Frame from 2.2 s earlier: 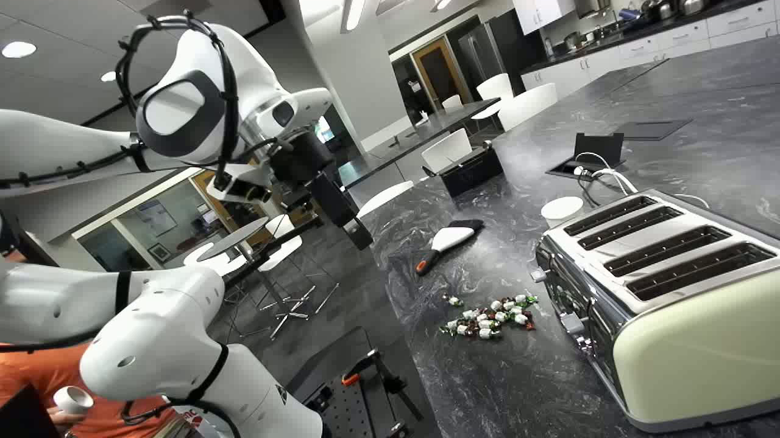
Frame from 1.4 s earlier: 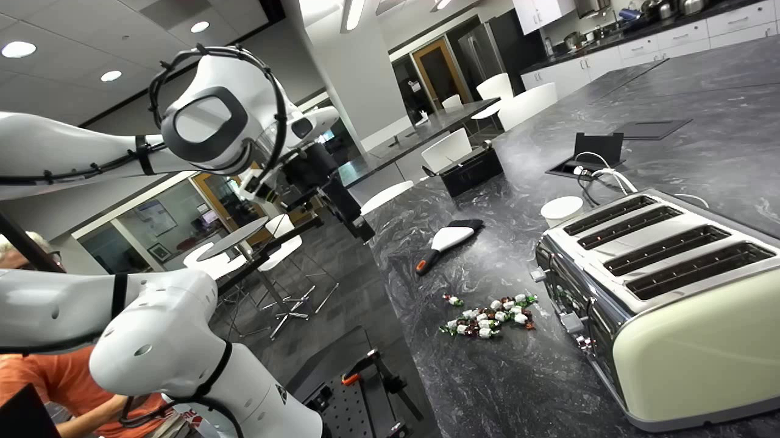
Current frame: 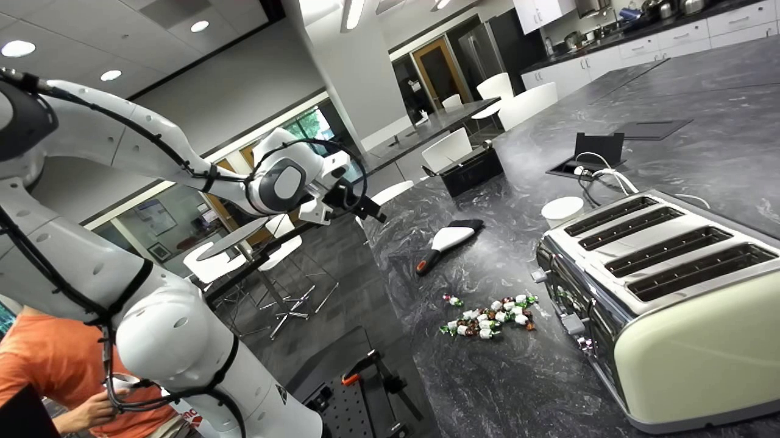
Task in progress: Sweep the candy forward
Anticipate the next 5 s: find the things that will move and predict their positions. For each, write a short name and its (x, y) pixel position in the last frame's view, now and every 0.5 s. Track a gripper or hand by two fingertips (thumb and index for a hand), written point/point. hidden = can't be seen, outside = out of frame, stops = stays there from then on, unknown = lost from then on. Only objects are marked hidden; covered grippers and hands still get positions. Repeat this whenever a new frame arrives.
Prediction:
human hand on the left: (107, 395)/(118, 408) (122, 398)/(133, 407) (137, 401)/(147, 406) (141, 404)/(151, 407) (108, 403)/(119, 409) (126, 401)/(138, 406) (141, 402)/(154, 407) (143, 405)/(154, 411) (148, 406)/(158, 412) (152, 413)/(163, 416) (140, 411)/(151, 413)
gripper: (384, 218)/(366, 216) (395, 219)/(377, 218) (388, 232)/(372, 230) (386, 238)/(370, 236) (390, 234)/(373, 232) (387, 241)/(365, 239) (391, 236)/(368, 234) (399, 215)/(377, 215) (411, 218)/(390, 220) (413, 227)/(393, 230) (419, 238)/(402, 239)

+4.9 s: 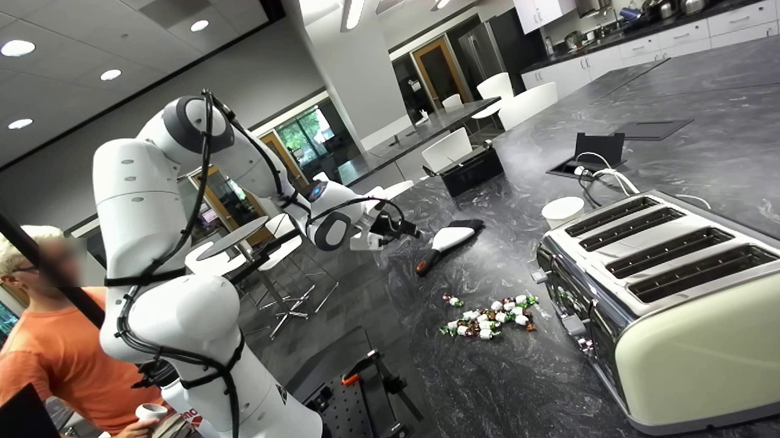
white hand brush with black bristles: (451, 241) (451, 241) (451, 241) (451, 241) (451, 241) (450, 241) (455, 237) (462, 231) (466, 231) (462, 231) (455, 231)
human hand on the left: (146, 422)/(157, 425) (123, 386)/(137, 386) (122, 408)/(138, 405) (121, 414)/(138, 411) (116, 418)/(135, 416) (110, 416)/(129, 414) (96, 401)/(115, 400) (71, 386)/(89, 388) (47, 375)/(63, 382) (48, 365)/(63, 373) (74, 369)/(84, 375)
gripper: (418, 234)/(400, 236) (420, 242)/(404, 242) (433, 245)/(416, 246) (438, 249)/(420, 249) (440, 255)/(422, 255) (438, 260)/(426, 260) (438, 259)/(431, 259) (443, 247)/(436, 247) (441, 248)/(435, 247) (429, 240)/(424, 239) (426, 241)/(422, 240)

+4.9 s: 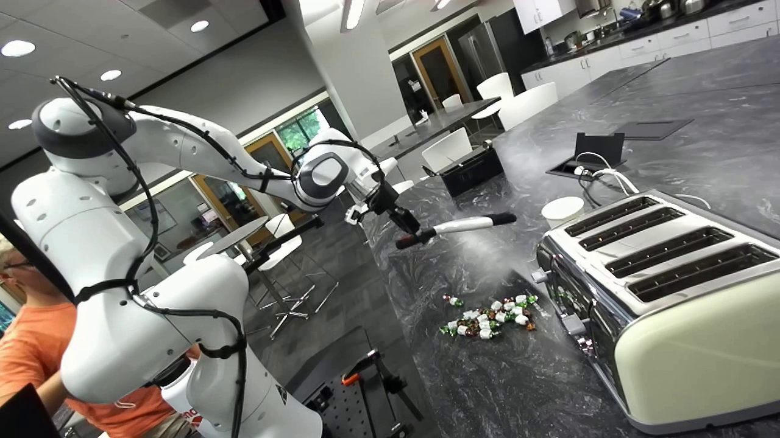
white hand brush with black bristles: (458, 227) (447, 242) (446, 256) (461, 269) (474, 285) (479, 298) (478, 305) (458, 305) (428, 298) (432, 280) (459, 265)
pile of wrapped candies: (487, 320) (487, 320) (487, 320) (487, 320) (487, 320) (487, 320) (484, 320) (465, 320) (440, 321) stops
human hand on the left: (73, 371)/(83, 377) (75, 363)/(86, 370) (77, 365)/(89, 373) (82, 384)/(93, 393) (86, 396)/(97, 406) (90, 395)/(101, 405) (93, 388)/(102, 399) outside outside outside outside
gripper: (426, 239)/(422, 239) (411, 247)/(409, 244) (399, 243)/(399, 234) (411, 247)/(416, 237) (421, 266)/(427, 255) (431, 278)/(437, 268) (426, 282)/(433, 271) (409, 280)/(415, 271) (384, 273)/(390, 264) (387, 257)/(393, 248) (410, 248)/(416, 238)

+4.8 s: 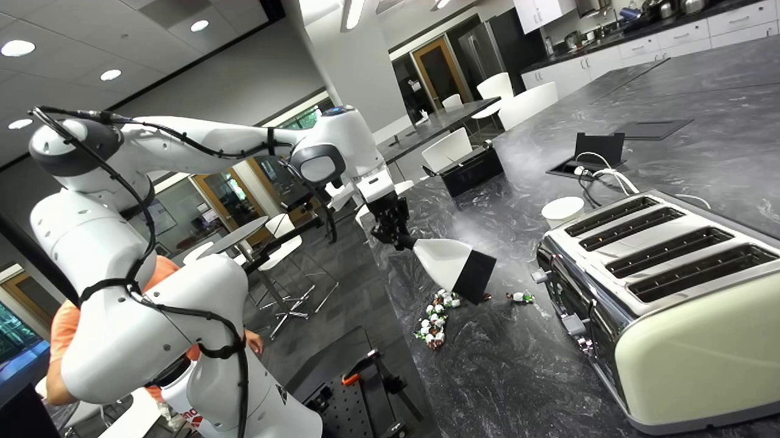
white hand brush with black bristles: (447, 263) (476, 268) (495, 273) (477, 275) (454, 275) (431, 277) (440, 262) (465, 264) (483, 280) (470, 282) (451, 282)
human hand on the left: outside (135, 389)/(146, 394) (137, 388)/(149, 395) (127, 376)/(140, 385) (115, 362)/(128, 373) (104, 349)/(117, 361) (101, 354)/(112, 364) (116, 386)/(126, 396) (127, 392)/(136, 400) (116, 374)/(126, 383) (104, 353)/(115, 364)
gripper: (401, 248)/(407, 238) (426, 253)/(432, 243) (447, 260)/(452, 250) (444, 264)/(448, 255) (425, 256)/(428, 247) (389, 257)/(393, 249) (399, 248)/(402, 239) (418, 249)/(423, 239) (436, 264)/(440, 254) (432, 267)/(436, 257) (405, 267)/(410, 258)

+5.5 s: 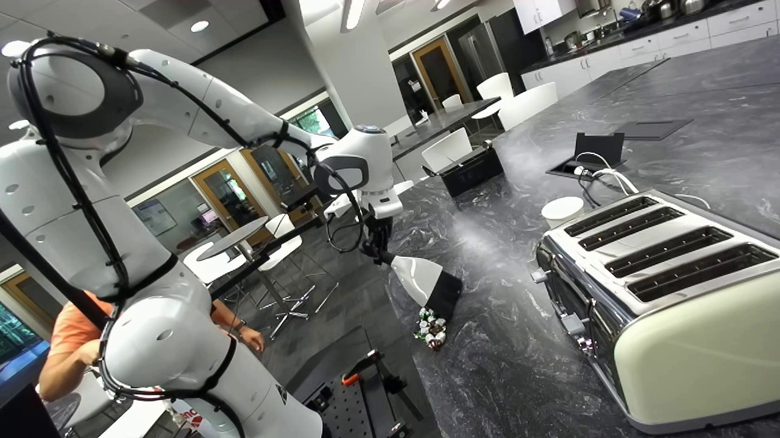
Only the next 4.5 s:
white hand brush with black bristles: (422, 280) (433, 261) (438, 221) (434, 198) (451, 214) (465, 225) (469, 229) stops
human hand on the left: (104, 346)/(115, 355) (103, 335)/(112, 343) outside outside outside outside outside (115, 344)/(123, 350) (90, 336)/(102, 341) (120, 381)/(131, 388)
gripper: (380, 263)/(385, 255) (388, 253)/(392, 245) (400, 228)/(399, 220) (402, 213)/(399, 208) (418, 221)/(415, 216) (435, 236)/(432, 232) (440, 240)/(436, 235) (445, 226)/(437, 216) (429, 220)/(420, 211) (424, 244)/(413, 235)

